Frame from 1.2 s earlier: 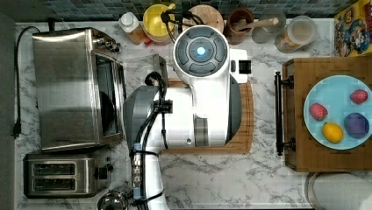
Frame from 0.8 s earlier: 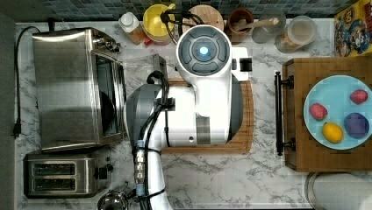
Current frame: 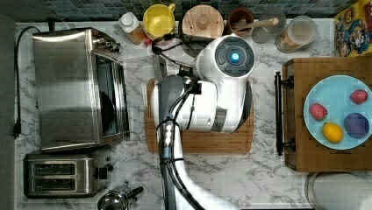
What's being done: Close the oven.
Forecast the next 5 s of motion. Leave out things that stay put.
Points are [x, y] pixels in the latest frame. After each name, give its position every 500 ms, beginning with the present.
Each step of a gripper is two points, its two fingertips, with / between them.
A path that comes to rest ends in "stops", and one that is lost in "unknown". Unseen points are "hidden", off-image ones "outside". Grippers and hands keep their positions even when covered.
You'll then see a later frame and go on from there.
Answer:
gripper: [200, 75]/[195, 75] [185, 86]/[180, 86] [183, 86]/[178, 86] [189, 90]/[185, 90] [177, 90]/[173, 90] [172, 90]/[168, 90] [173, 94]/[169, 94] [171, 93]/[167, 93] [167, 93]/[164, 93] [155, 92]/[151, 92] [146, 91]/[141, 91]

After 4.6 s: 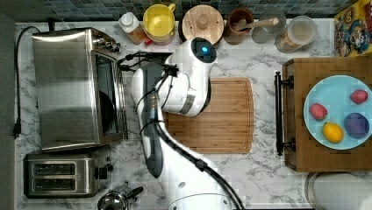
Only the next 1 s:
glass toaster oven door: [144, 96] [138, 96] [125, 97]
gripper: [155, 91]/[150, 92] [144, 90]/[139, 91] [130, 89]/[125, 91]

